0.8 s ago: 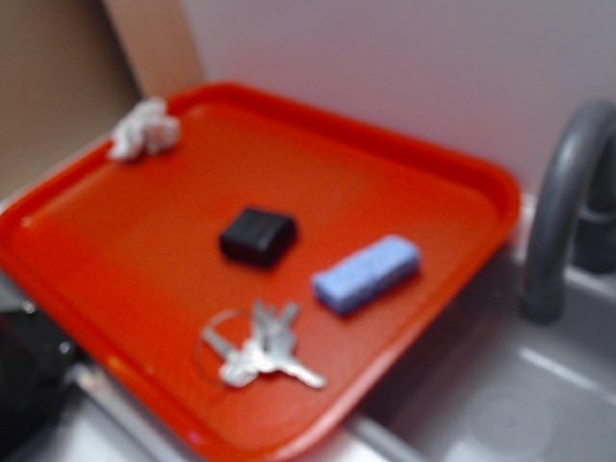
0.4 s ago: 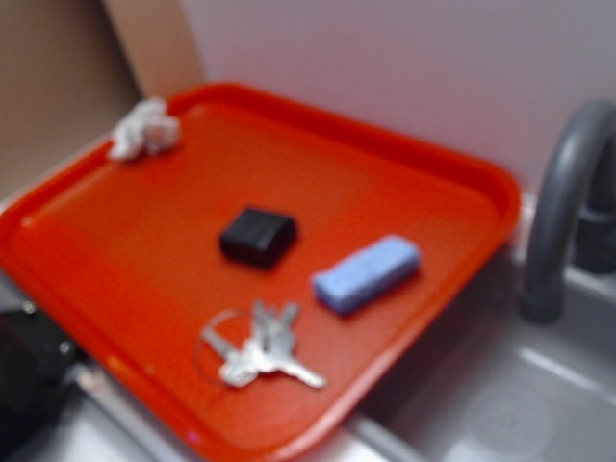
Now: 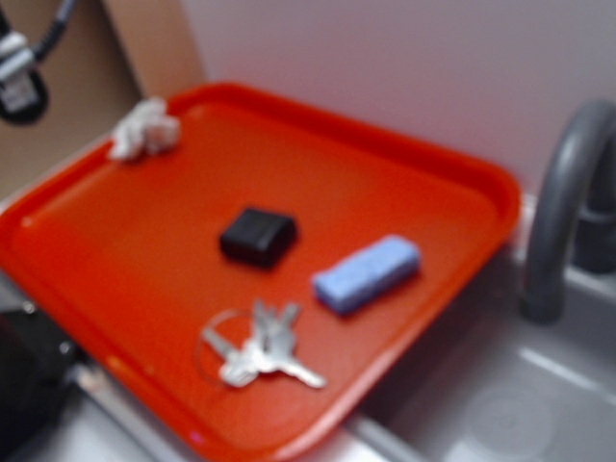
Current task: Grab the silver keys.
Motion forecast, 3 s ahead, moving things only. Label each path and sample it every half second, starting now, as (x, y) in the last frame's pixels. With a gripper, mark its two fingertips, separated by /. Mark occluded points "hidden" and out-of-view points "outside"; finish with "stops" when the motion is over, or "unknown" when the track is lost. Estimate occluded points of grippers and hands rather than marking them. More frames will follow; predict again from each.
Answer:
silver keys on wire ring: (260, 348) (260, 348) (260, 348) (260, 348) (260, 348) (245, 341) (229, 333)
black robot gripper: outside outside (40, 210)/(125, 248) (167, 280)/(231, 322) (206, 322)/(248, 364) (189, 318)/(221, 348) (172, 314)/(194, 332)

